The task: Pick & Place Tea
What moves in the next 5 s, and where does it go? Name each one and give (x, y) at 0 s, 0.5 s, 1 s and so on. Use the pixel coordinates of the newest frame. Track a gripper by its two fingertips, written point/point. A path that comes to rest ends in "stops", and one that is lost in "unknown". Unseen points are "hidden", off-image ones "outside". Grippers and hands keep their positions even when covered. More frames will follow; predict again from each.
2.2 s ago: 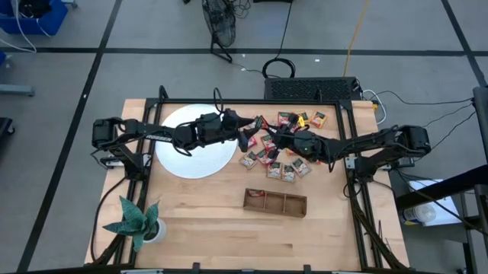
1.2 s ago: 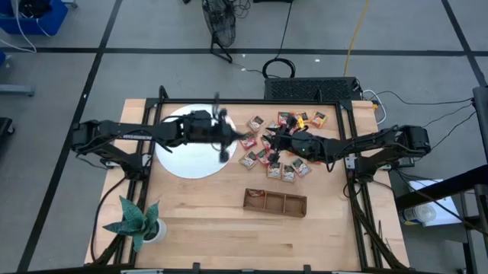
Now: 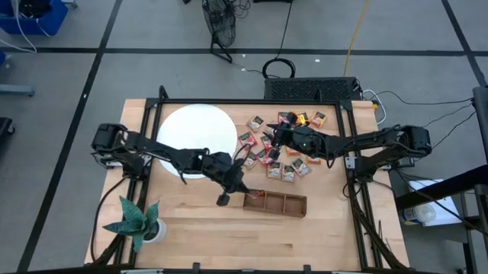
wooden three-compartment box: (275, 203) (275, 203) (275, 203) (275, 203) (275, 203) (275, 203) (275, 203) (275, 203) (275, 203) (273, 198) (270, 194)
robot's left gripper: (250, 194)/(250, 194) (253, 195)/(253, 195) (253, 194)/(253, 195) (255, 188)/(254, 192) (254, 181)/(253, 185) (251, 189)/(250, 192) (256, 195)/(256, 195) (257, 201)/(257, 201) (256, 202)/(256, 202) (257, 197)/(257, 197) (257, 191)/(257, 191)
robot's right gripper: (262, 130)/(265, 125) (262, 131)/(265, 125) (263, 131)/(265, 125) (263, 132)/(266, 126) (260, 141)/(262, 135) (258, 153)/(258, 148) (268, 141)/(269, 136) (274, 143)/(275, 138) stops

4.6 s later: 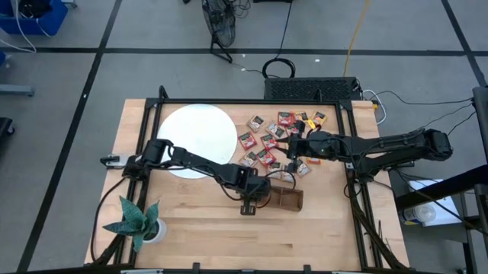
red tea bag: (265, 158) (265, 158) (265, 158) (265, 158) (265, 158) (265, 157) (264, 157) (265, 150) (254, 136) stops
robot's left gripper: (257, 196)/(257, 196) (257, 190)/(257, 191) (257, 188)/(257, 190) (254, 181)/(254, 182) (244, 155)/(244, 159) (238, 143)/(240, 152) (237, 143)/(239, 152) (236, 143)/(239, 152) (243, 137)/(247, 143) (247, 128)/(251, 133) (249, 132)/(250, 133)
robot's right gripper: (274, 146)/(275, 141) (274, 146)/(275, 141) (275, 147)/(275, 142) (278, 148)/(278, 144) (275, 162)/(274, 155) (268, 165)/(266, 156) (268, 163)/(266, 158) (266, 155)/(266, 155) (256, 143)/(256, 143) stops

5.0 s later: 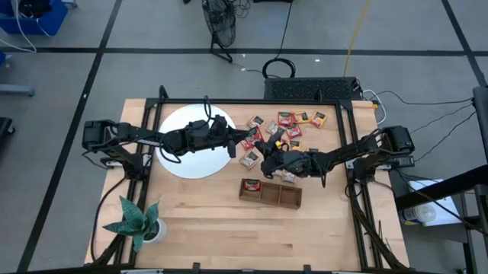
red tea bag: (254, 135) (247, 143) (250, 183) (254, 186) (253, 186) stops
robot's left gripper: (249, 132)/(250, 133) (245, 144)/(245, 145) (246, 182)/(246, 182) (253, 184)/(253, 184) (252, 184)/(252, 184) (252, 183)/(252, 183) (254, 184)/(254, 184) (255, 182)/(255, 182) (255, 176)/(255, 179) (251, 165)/(252, 170) (238, 148)/(239, 154)
robot's right gripper: (254, 143)/(254, 143) (258, 143)/(260, 140) (262, 135)/(264, 131) (263, 135)/(264, 132) (263, 136)/(264, 132) (263, 136)/(264, 132) (263, 136)/(264, 132) (263, 136)/(264, 132) (263, 136)/(264, 132) (263, 136)/(264, 133) (254, 175)/(254, 175)

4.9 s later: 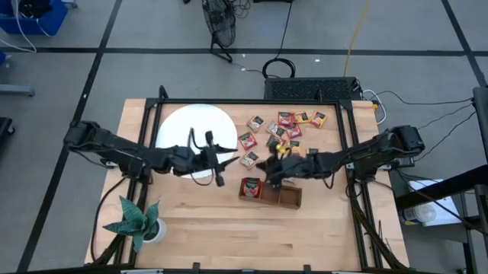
robot's right gripper: (254, 167)/(254, 167) (250, 196)/(250, 196) (250, 193)/(250, 193) (252, 190)/(252, 190) (251, 181)/(251, 181) (252, 191)/(252, 191) (255, 190)/(255, 190) (255, 183)/(255, 183) (254, 179)/(254, 179) (251, 192)/(251, 192) (249, 194)/(249, 194)

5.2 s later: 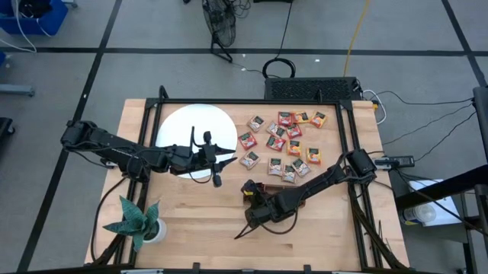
red tea bag: (276, 144) (276, 144) (276, 144) (276, 144) (276, 144) (275, 143) (274, 141) (270, 140) (261, 138) (260, 135) (259, 132)
robot's left gripper: (237, 151)/(239, 157) (237, 151)/(239, 157) (237, 151)/(239, 157) (237, 151)/(239, 157) (237, 151)/(239, 157) (237, 151)/(239, 157) (237, 151)/(239, 157) (237, 151)/(239, 157) (237, 144)/(239, 150) (244, 126)/(247, 129) (251, 127)/(253, 131)
robot's right gripper: (249, 194)/(249, 194) (251, 195)/(251, 195) (279, 167)/(279, 167) (282, 146)/(285, 137) (279, 149)/(279, 139) (278, 150)/(277, 141) (278, 148)/(278, 147) (269, 143)/(269, 143) (262, 144)/(262, 144) (260, 140)/(260, 140) (260, 138)/(260, 138)

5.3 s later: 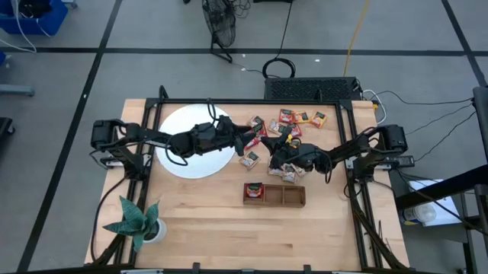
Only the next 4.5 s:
red tea bag: (258, 130) (259, 130) (259, 131) (255, 156) (254, 179) (255, 190) (255, 190) stops
robot's left gripper: (253, 126)/(257, 133) (253, 128)/(256, 131) (254, 127)/(254, 127) (250, 140)/(250, 140) (251, 188)/(251, 188) (255, 190)/(255, 190) (253, 187)/(253, 187) (252, 187)/(252, 187) (252, 183)/(252, 187) (252, 180)/(252, 184)
robot's right gripper: (260, 138)/(260, 138) (259, 139)/(259, 138) (259, 139)/(259, 139) (266, 130)/(267, 128) (279, 121)/(282, 119) (276, 125)/(278, 122) stops

